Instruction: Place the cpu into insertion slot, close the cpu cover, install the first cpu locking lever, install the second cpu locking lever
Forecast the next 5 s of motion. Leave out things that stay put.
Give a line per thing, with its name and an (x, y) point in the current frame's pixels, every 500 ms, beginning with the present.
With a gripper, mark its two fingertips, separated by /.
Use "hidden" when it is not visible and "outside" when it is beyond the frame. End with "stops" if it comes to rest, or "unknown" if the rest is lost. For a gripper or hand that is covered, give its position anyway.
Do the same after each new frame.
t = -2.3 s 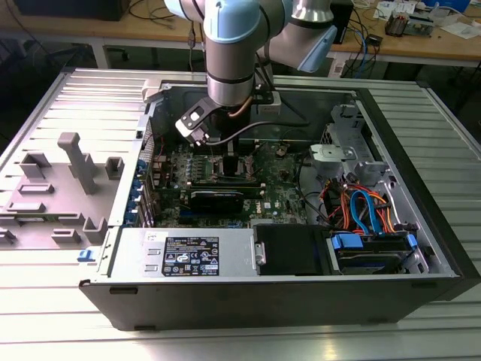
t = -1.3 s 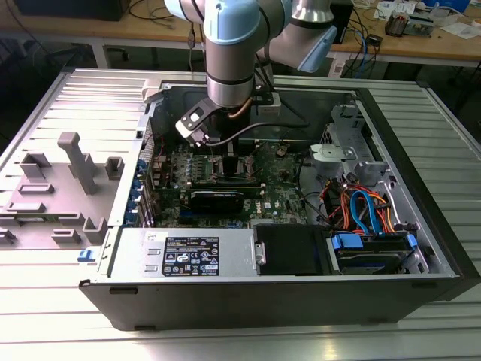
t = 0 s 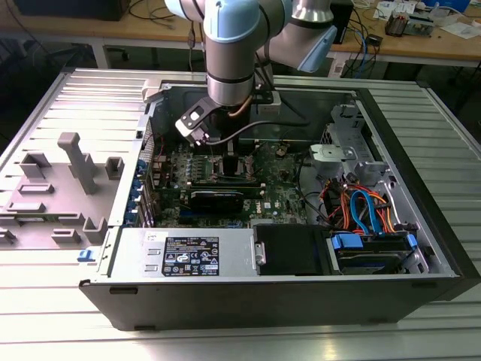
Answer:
gripper: (230, 177)/(229, 160) (230, 175)/(229, 158) (230, 173)/(229, 156) (230, 171)/(229, 154) (230, 167)/(229, 156) (232, 163)/(232, 160) stops

